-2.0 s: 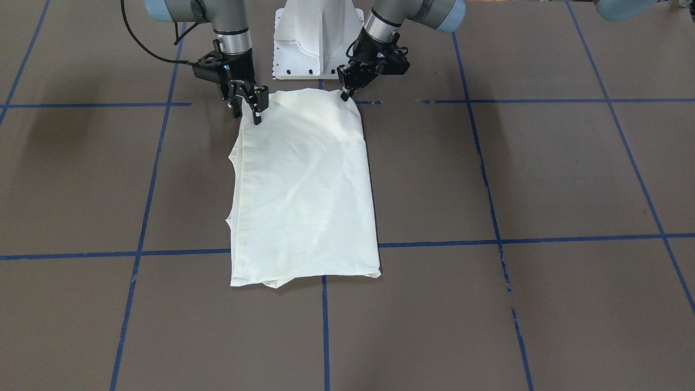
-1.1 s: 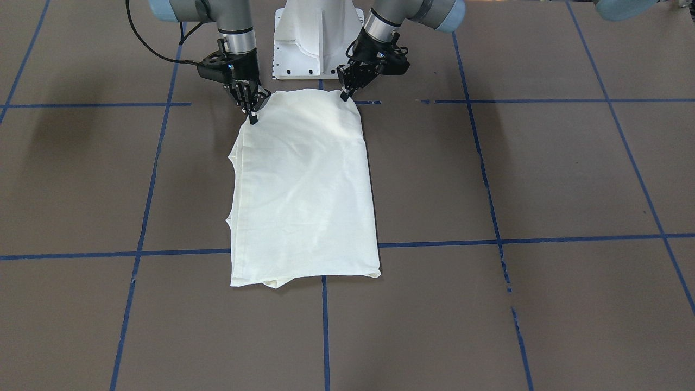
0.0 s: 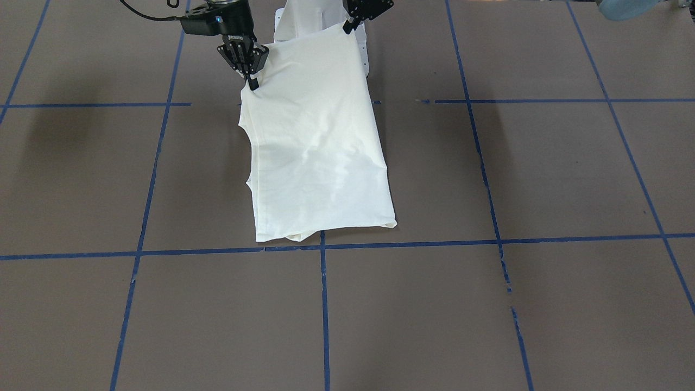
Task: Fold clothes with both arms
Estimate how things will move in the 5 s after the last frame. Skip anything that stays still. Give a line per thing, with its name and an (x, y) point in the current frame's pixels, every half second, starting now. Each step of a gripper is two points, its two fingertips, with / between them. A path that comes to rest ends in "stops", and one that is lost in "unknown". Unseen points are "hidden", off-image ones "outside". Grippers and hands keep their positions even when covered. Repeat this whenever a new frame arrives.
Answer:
white garment: (317, 143) (322, 152) (326, 161) (326, 173) (326, 185) stops
robot's left gripper: (349, 34)/(347, 33) (357, 48)/(355, 48) (367, 90)/(365, 90) (379, 137)/(378, 137) (387, 170)/(385, 170) (388, 180)/(380, 181) (411, 174)/(373, 172) (422, 175)/(382, 171) stops
robot's right gripper: (254, 90)/(253, 90) (268, 104)/(266, 104) (271, 142)/(270, 141) (278, 174)/(277, 174) (274, 194)/(273, 194) (273, 200)/(266, 197) (301, 182)/(268, 176) (317, 158)/(281, 156) (309, 169)/(273, 168) (292, 204)/(253, 201) (276, 268)/(233, 263)

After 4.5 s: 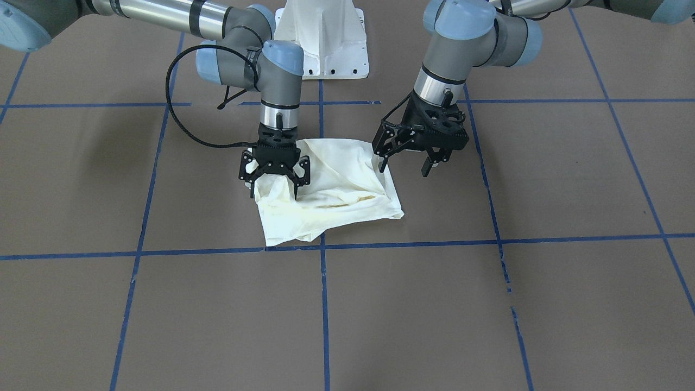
robot's left gripper: (422, 175)/(382, 170) (421, 175)/(382, 170) (414, 176)/(376, 170) (398, 179)/(364, 163) (389, 173)/(361, 152) (376, 160)/(352, 136) (365, 141)/(344, 114) (370, 122)/(355, 91) (366, 111)/(351, 81) (360, 121)/(345, 99) (364, 135)/(347, 117)
robot's right gripper: (293, 199)/(255, 197) (276, 265)/(234, 260) (294, 255)/(249, 255) (287, 252)/(243, 253) (284, 253)/(239, 254) (280, 252)/(235, 252) (275, 250)/(230, 251) (271, 249)/(226, 249) stops

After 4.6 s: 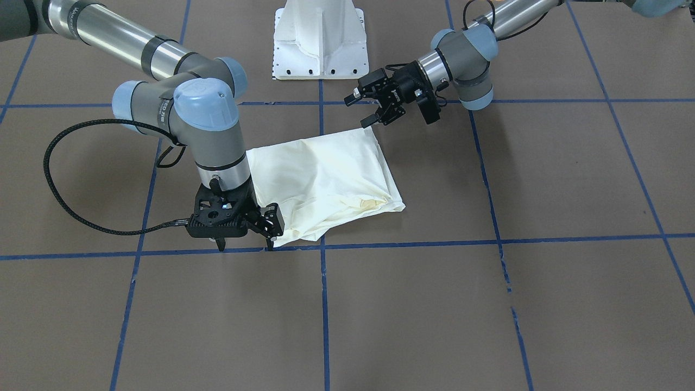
white garment: (323, 184) (323, 184) (323, 184) (323, 184) (323, 184) (323, 184) (323, 184) (323, 184) (323, 184) (316, 191) (309, 198)
robot's left gripper: (361, 125)/(345, 104) (366, 137)/(349, 120) (367, 139)/(349, 124) (363, 134)/(346, 116) (375, 132)/(351, 111) (413, 141)/(387, 119) (416, 142)/(390, 120) stops
robot's right gripper: (270, 248)/(225, 249) (268, 247)/(224, 248) (266, 247)/(222, 247) (269, 244)/(225, 245) (295, 219)/(253, 223) (301, 214)/(264, 215) (288, 225)/(271, 225) (286, 230)/(263, 230) (285, 233)/(274, 233) (272, 244)/(270, 244) (251, 261)/(248, 261)

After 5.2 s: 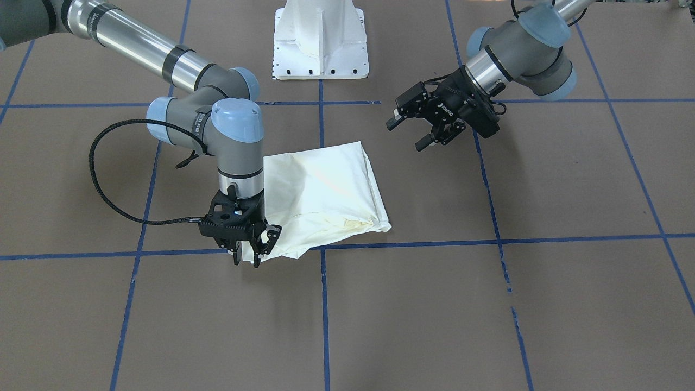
white garment: (306, 201) (306, 201) (306, 201) (306, 201) (306, 201) (306, 201) (307, 201) (311, 203) (324, 210) (330, 213) (330, 213)
robot's left gripper: (414, 149)/(387, 129) (399, 185)/(367, 173) (403, 213)/(369, 200) (391, 233)/(357, 216) (374, 227)/(352, 213) (376, 227)/(355, 214) (374, 230)/(366, 225) (386, 233)/(386, 233) (405, 237)/(405, 236) (417, 242)/(410, 238) (476, 254)/(440, 236)
robot's right gripper: (255, 265)/(241, 263) (247, 264)/(202, 266) (221, 258)/(173, 266) (218, 258)/(170, 266) (217, 259)/(169, 267) (216, 259)/(169, 267) (215, 259)/(167, 267) (213, 259)/(166, 267) (210, 259)/(163, 266) (209, 259)/(162, 266) (193, 263)/(145, 270)

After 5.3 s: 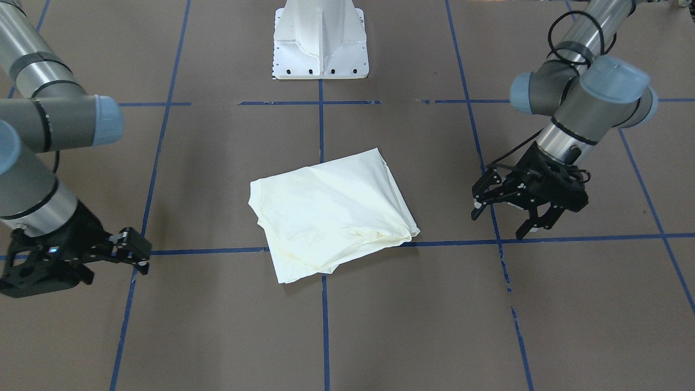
robot's left gripper: (516, 237)/(475, 219) (649, 193)/(593, 174) outside outside outside outside outside outside stops
robot's right gripper: (147, 270)/(96, 280) outside outside outside outside outside stops

